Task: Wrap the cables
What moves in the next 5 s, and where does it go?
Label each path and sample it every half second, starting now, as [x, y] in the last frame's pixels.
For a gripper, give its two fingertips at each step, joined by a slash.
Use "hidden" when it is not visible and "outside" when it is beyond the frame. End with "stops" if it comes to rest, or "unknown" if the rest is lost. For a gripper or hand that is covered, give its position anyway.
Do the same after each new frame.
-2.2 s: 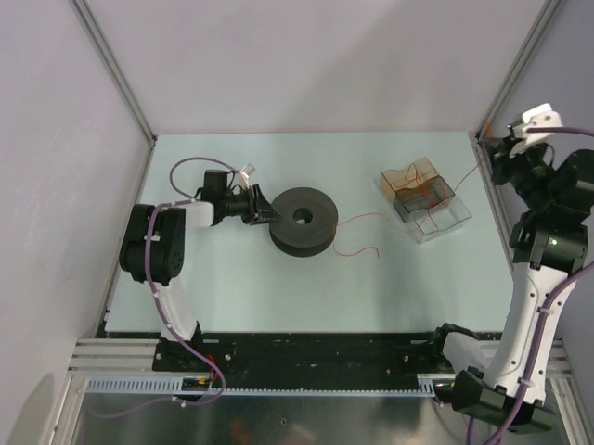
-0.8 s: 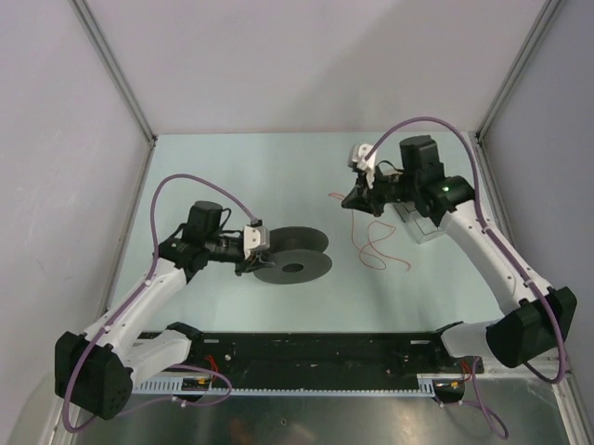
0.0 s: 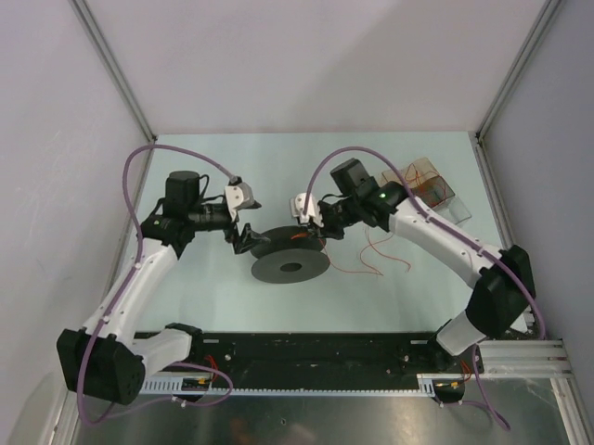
dark grey spool: [290, 254] [287, 254] [286, 255] [287, 256] [287, 256] [285, 254] [282, 251] [278, 248] [278, 248] [278, 248] [272, 246]
thin red cable: [363, 256] [359, 256] [356, 255] [354, 254] [354, 254] [353, 255] [349, 256] [345, 258] [342, 259] [341, 259] [335, 250]
robot's left gripper: [262, 208]/[270, 239] [278, 226]/[280, 244] [286, 231]/[287, 241] [289, 230]/[290, 239] [290, 230]/[292, 236] [290, 232]/[290, 232] [288, 229]/[288, 229] [282, 228]/[282, 228] [281, 228]/[281, 228] [281, 227]/[281, 227] [274, 223]/[274, 223]
robot's right gripper: [308, 236]/[308, 236] [303, 240]/[303, 240] [298, 239]/[298, 239] [295, 237]/[295, 237] [292, 238]/[292, 238] [292, 241]/[292, 238] [312, 241]/[314, 227] [341, 255]/[345, 237] [351, 272]/[352, 252] [353, 275]/[353, 256] [357, 271]/[357, 271]

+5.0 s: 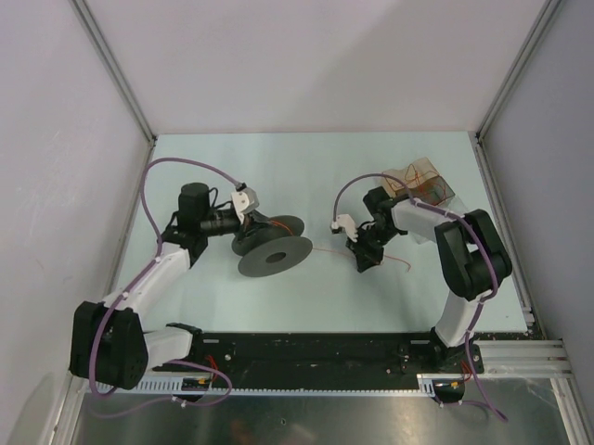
dark grey spool: [272, 246] [268, 245] [271, 228] [267, 187] [259, 162] [255, 170] [264, 184] [276, 206] [283, 219] [279, 195] [273, 168]
thin red cable: [334, 249] [332, 245] [329, 230] [320, 215] [309, 202] [296, 190] [281, 183] [284, 182] [299, 178] [313, 172] [302, 171]
robot's left gripper: [272, 223]/[272, 223] [268, 221]/[268, 221] [268, 203]/[268, 203] [244, 154]/[244, 154] [225, 148]/[225, 148] [222, 156]/[222, 156] [240, 167]/[240, 167] [259, 180]/[259, 180] [274, 190]/[274, 190] [267, 161]/[267, 161] [250, 129]/[250, 129]
robot's right gripper: [359, 270]/[359, 270] [365, 268]/[365, 268] [359, 254]/[359, 254] [335, 225]/[335, 225] [301, 213]/[301, 213] [295, 166]/[297, 162] [280, 153]/[282, 148] [267, 141]/[268, 139] [307, 114]/[309, 111] [342, 137]/[342, 137] [339, 191]/[340, 190]

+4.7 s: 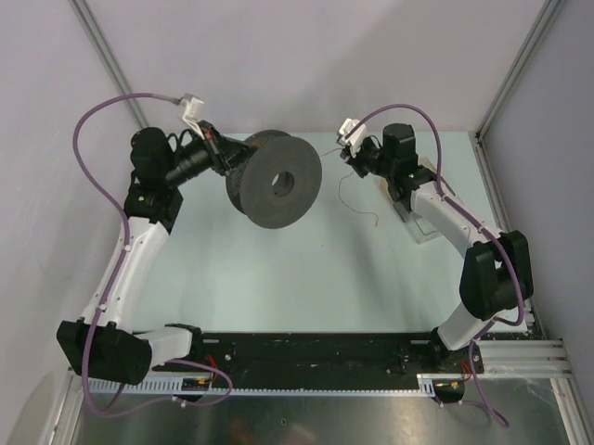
dark grey spool: [274, 179] [272, 163] [271, 147] [270, 140] [269, 139] [262, 138] [260, 143] [260, 146] [254, 146] [240, 146] [227, 146]
thin red cable: [316, 169] [294, 173] [274, 176] [286, 183] [281, 167] [277, 168] [275, 168] [275, 168] [271, 171] [263, 178] [255, 185]
robot's left gripper: [256, 146]/[256, 146] [248, 123]/[248, 123] [243, 114]/[243, 114] [240, 107]/[240, 107] [237, 117]/[237, 117] [228, 120]/[228, 120] [226, 131]/[226, 131] [226, 132]/[226, 132] [230, 125]/[230, 125] [224, 124]/[224, 124] [194, 134]/[194, 134]
robot's right gripper: [341, 155]/[342, 155] [336, 203]/[340, 195] [339, 210]/[353, 190] [339, 226]/[351, 205] [327, 219]/[345, 204] [298, 219]/[319, 212] [298, 207]/[318, 207] [291, 207]/[310, 207] [289, 209]/[304, 207] [295, 211]/[295, 211] [300, 228]/[300, 228]

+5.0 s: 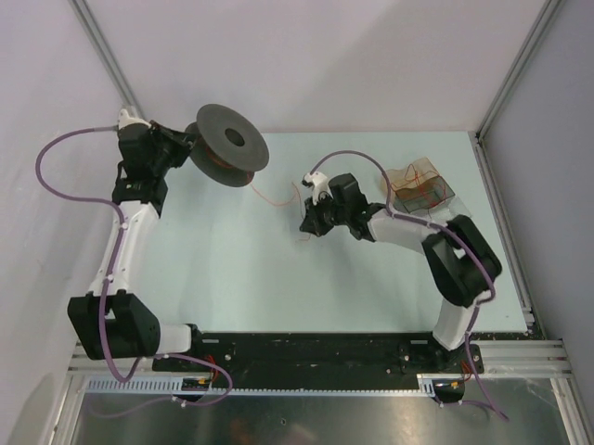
dark grey spool: [226, 146] [243, 174] [263, 222] [274, 225] [268, 188] [261, 184] [259, 184] [260, 181] [260, 165] [260, 153] [263, 159]
thin red cable: [254, 185] [260, 201] [271, 197] [291, 194] [293, 182] [284, 192] [280, 200] [281, 198] [273, 180] [265, 157] [265, 161]
robot's left gripper: [194, 135]/[194, 135] [219, 156]/[219, 156] [255, 195]/[255, 195] [268, 195]/[268, 195] [245, 157]/[245, 157] [226, 160]/[226, 160] [229, 173]/[229, 173] [228, 159]/[228, 159] [222, 143]/[222, 143] [220, 131]/[220, 131] [225, 133]/[225, 133]
robot's right gripper: [301, 228]/[301, 228] [307, 222]/[307, 222] [304, 153]/[304, 153] [357, 120]/[357, 120] [363, 176]/[363, 176] [335, 232]/[335, 232] [335, 256]/[335, 256] [326, 252]/[326, 252] [324, 254]/[333, 230] [333, 232]/[351, 206] [341, 222]/[354, 200]

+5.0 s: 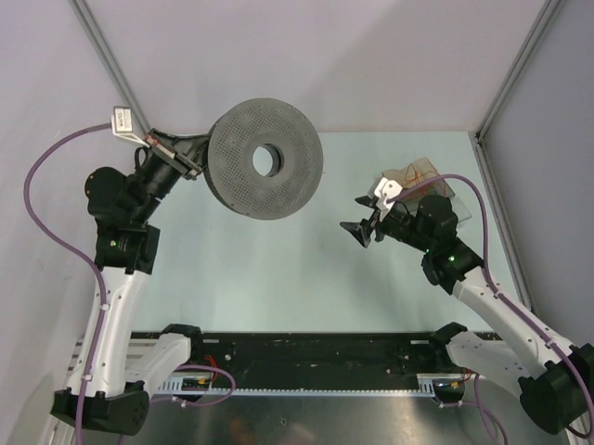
dark grey spool: [263, 159] [271, 174] [275, 182] [276, 185] [277, 187] [277, 189] [276, 184] [266, 182] [264, 203] [268, 234] [266, 245]
thin red cable: [265, 160] [272, 176] [277, 185] [278, 188] [279, 190] [280, 191] [280, 188] [270, 190] [264, 211] [266, 235] [263, 239]
robot's left gripper: [224, 132]/[224, 132] [236, 143]/[236, 143] [244, 151]/[244, 151] [245, 152]/[245, 152] [245, 152]/[245, 152] [247, 157]/[247, 157] [244, 154]/[244, 154] [225, 147]/[225, 147] [243, 180]/[243, 180] [259, 207]/[259, 207] [264, 214]/[264, 214]
robot's right gripper: [341, 222]/[354, 200] [334, 219]/[341, 198] [325, 213]/[327, 195] [317, 216]/[317, 205] [315, 218]/[315, 206] [312, 212]/[312, 204] [313, 213]/[313, 213] [308, 262]/[308, 262] [299, 238]/[299, 238] [279, 234]/[279, 234] [277, 220]/[277, 220]

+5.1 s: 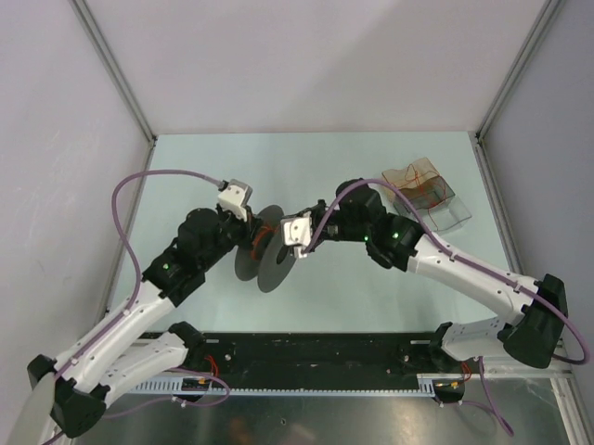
dark grey spool: [265, 248] [282, 243] [288, 234] [284, 197] [280, 184] [277, 185] [275, 184] [280, 179] [283, 160] [290, 152] [295, 147]
thin red cable: [263, 240] [280, 236] [289, 229] [286, 196] [282, 184] [279, 184] [277, 184] [282, 179] [285, 160] [292, 152] [297, 147]
robot's left gripper: [264, 218]/[264, 218] [272, 229]/[272, 229] [277, 224]/[277, 224] [287, 204]/[287, 204] [288, 189]/[288, 189] [290, 188]/[290, 188] [288, 190]/[288, 190] [294, 189]/[294, 189] [301, 171]/[301, 171] [306, 161]/[306, 161] [311, 157]/[311, 157]
robot's right gripper: [282, 218]/[282, 218] [301, 222]/[301, 222] [310, 222]/[310, 222] [309, 192]/[309, 192] [302, 178]/[302, 178] [297, 176]/[297, 176] [293, 177]/[293, 177] [298, 173]/[298, 173] [302, 157]/[302, 157] [309, 150]/[309, 150] [315, 147]/[315, 147]

